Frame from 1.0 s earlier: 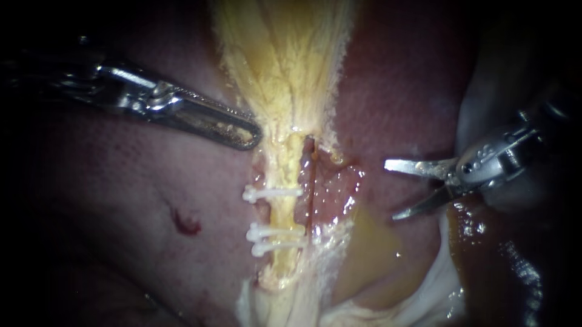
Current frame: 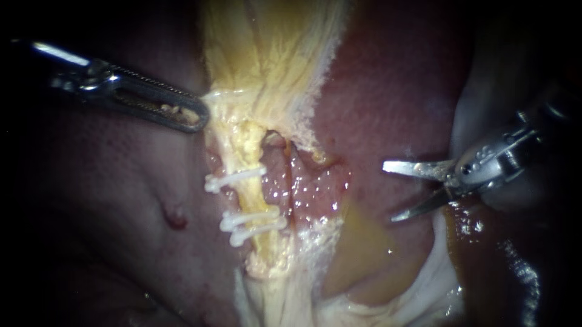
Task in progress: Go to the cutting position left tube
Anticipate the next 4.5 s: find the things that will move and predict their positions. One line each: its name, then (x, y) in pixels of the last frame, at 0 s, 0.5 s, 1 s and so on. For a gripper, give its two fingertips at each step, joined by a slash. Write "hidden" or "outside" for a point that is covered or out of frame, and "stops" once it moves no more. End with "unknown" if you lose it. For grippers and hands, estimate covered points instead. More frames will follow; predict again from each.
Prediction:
yellowish duct with white clips: (254, 198) (261, 201) (266, 203) (266, 203) (266, 203) (266, 203) (259, 203) (257, 204) (254, 206) (251, 209)
left gripper: (206, 111)/(205, 121) (219, 115)/(216, 125) (226, 116)/(224, 126) (227, 116)/(224, 126) (227, 116)/(225, 126) (227, 116)/(225, 126) (230, 117)/(227, 127) stops
right gripper: (383, 166)/(391, 220) (343, 171)/(344, 225) (294, 190)/(295, 243) (283, 181)/(286, 234) (274, 180)/(276, 228) (261, 184)/(256, 231) (236, 193)/(236, 243) (216, 193)/(216, 242) (200, 198)/(204, 246) (195, 206)/(201, 256)

